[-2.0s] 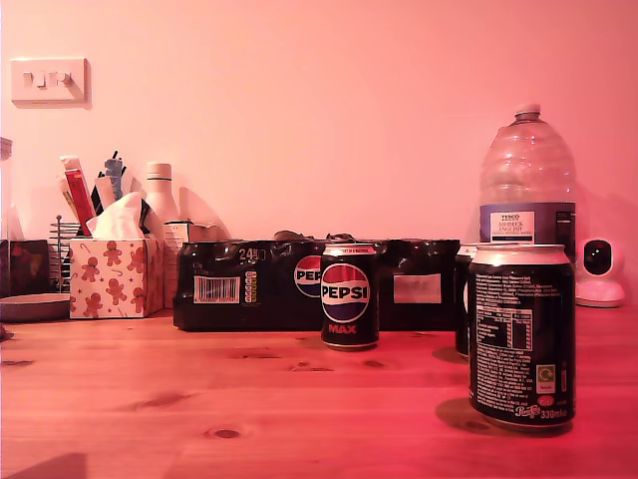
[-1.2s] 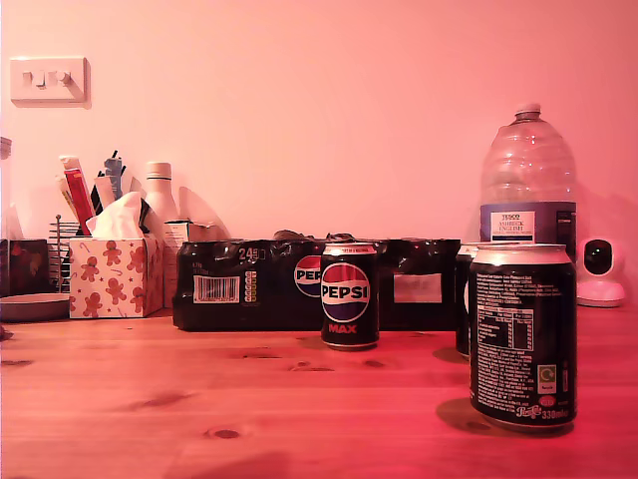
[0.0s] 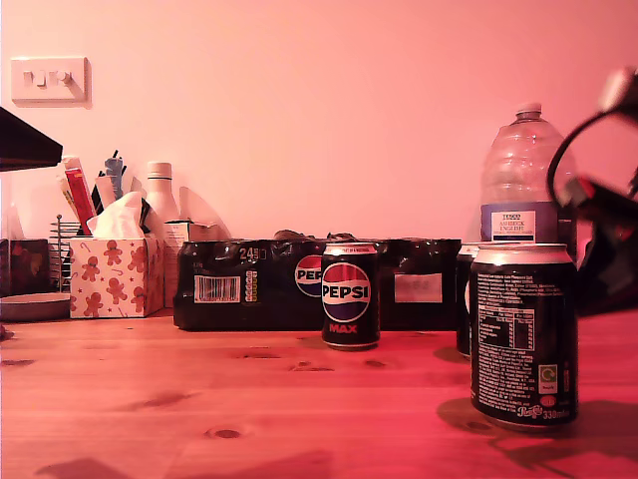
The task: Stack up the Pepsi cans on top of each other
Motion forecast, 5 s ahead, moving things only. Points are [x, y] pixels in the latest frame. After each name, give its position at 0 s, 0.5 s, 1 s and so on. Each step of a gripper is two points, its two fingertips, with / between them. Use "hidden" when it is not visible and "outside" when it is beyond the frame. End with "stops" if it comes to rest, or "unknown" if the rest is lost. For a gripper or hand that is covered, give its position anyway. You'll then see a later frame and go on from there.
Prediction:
black Pepsi Max can: [522, 337] [469, 340] [422, 343] [403, 345] stops
left gripper: [60, 160]/[61, 149] [60, 156]/[61, 145] [62, 148]/[63, 137] [75, 138]/[77, 128] [129, 186]/[131, 178] [188, 211]/[190, 203] [245, 237]/[247, 229] [288, 270]/[290, 263] [304, 279]/[306, 272] stops
right gripper: [554, 312]/[561, 313] [502, 305]/[510, 306] [464, 295]/[472, 297] [483, 279]/[490, 281] [494, 267]/[501, 269] [484, 264]/[491, 266] [481, 260]/[489, 262] [502, 252]/[514, 254] [491, 278]/[522, 280] [483, 307]/[526, 305] [466, 297]/[521, 304]

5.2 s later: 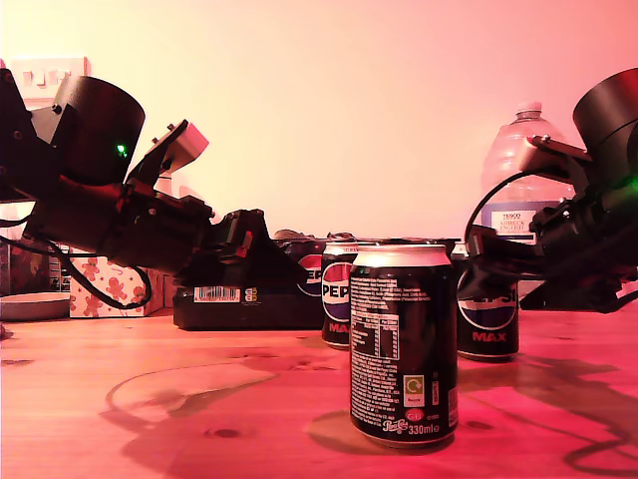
black Pepsi Max can: [485, 301] [485, 301] [485, 301] [483, 301] [478, 285] [475, 224] [473, 127] [511, 38] [501, 68] stops
left gripper: [305, 279]/[307, 272] [306, 278]/[308, 271] [307, 276]/[309, 269] [308, 276]/[310, 269] [308, 272]/[310, 266] [311, 274]/[308, 270] [322, 288]/[308, 286] [330, 292]/[306, 289] [342, 303]/[306, 297] [367, 293]/[320, 289] [367, 311]/[317, 305]
right gripper: [460, 293]/[519, 303] [460, 300]/[527, 308] [454, 315]/[516, 318] [452, 322]/[505, 324] [448, 309]/[493, 312] [441, 249]/[490, 253] [429, 152]/[486, 156] [464, 61]/[526, 79] [449, 96]/[520, 111] stops

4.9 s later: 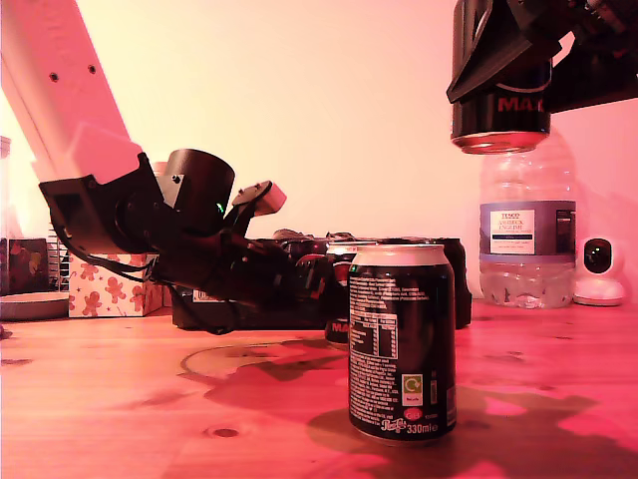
black Pepsi Max can: [501, 69] [501, 68] [501, 68] [501, 68] [501, 68] [501, 68] [503, 70] [490, 67] [455, 85] [412, 105] [397, 124]
black Pepsi Max can: [353, 295] [353, 295] [354, 294] [355, 294] [355, 294] [355, 294] [353, 295] [344, 295] [337, 295] [331, 294] [328, 292]
left gripper: [367, 310]/[317, 304] [368, 307]/[318, 302] [376, 290]/[324, 286] [381, 285]/[328, 284] [385, 275]/[332, 274] [381, 278]/[335, 277] [377, 279]/[334, 278] [370, 280]/[325, 279] [364, 280]/[318, 279] [359, 279]/[312, 278] [356, 278]/[310, 277]
right gripper: [449, 98]/[520, 113] [448, 96]/[519, 111] [448, 96]/[519, 111] [448, 96]/[519, 111] [448, 96]/[519, 111] [448, 96]/[519, 111] [449, 99]/[521, 114] [436, 98]/[510, 117] [402, 121]/[478, 138] [358, 143]/[438, 160] [342, 165]/[425, 182]

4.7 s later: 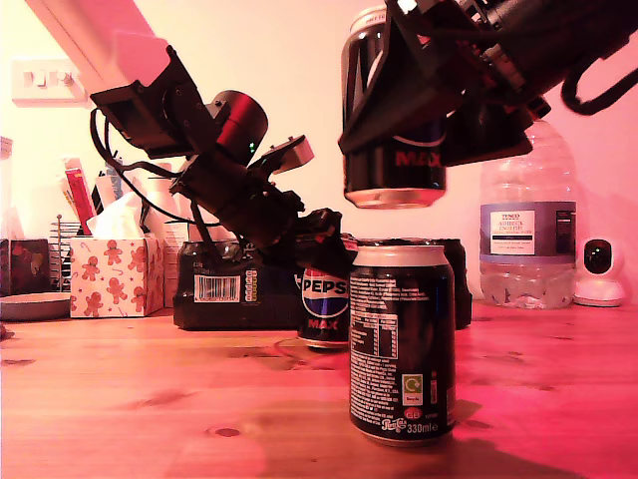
black Pepsi Max can: [395, 108] [399, 136] [402, 147] [408, 147] stops
right gripper: [340, 147]/[422, 166] [343, 177]/[427, 193] [346, 190]/[431, 204] [351, 191]/[437, 204] [355, 192]/[441, 204] [353, 192]/[441, 204] [352, 193]/[441, 204] [351, 193]/[453, 205] [347, 170]/[457, 187] [355, 82]/[460, 100] outside

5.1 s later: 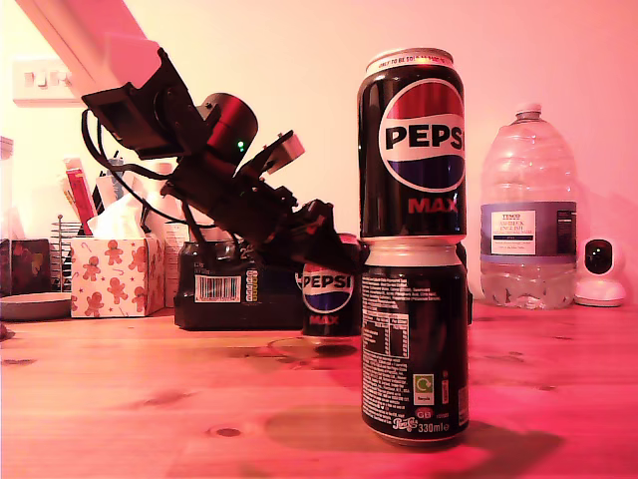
black Pepsi Max can: [330, 287] [321, 260] [309, 197] [298, 156] [292, 122] [282, 74] [285, 19] [315, 0] [337, 0] [352, 0] [371, 0]
left gripper: [359, 271]/[312, 270] [349, 237]/[301, 238] [337, 178]/[287, 184] [324, 130]/[275, 144] [318, 89]/[268, 115] [309, 39]/[256, 71] [301, 0]/[244, 30] outside outside outside outside

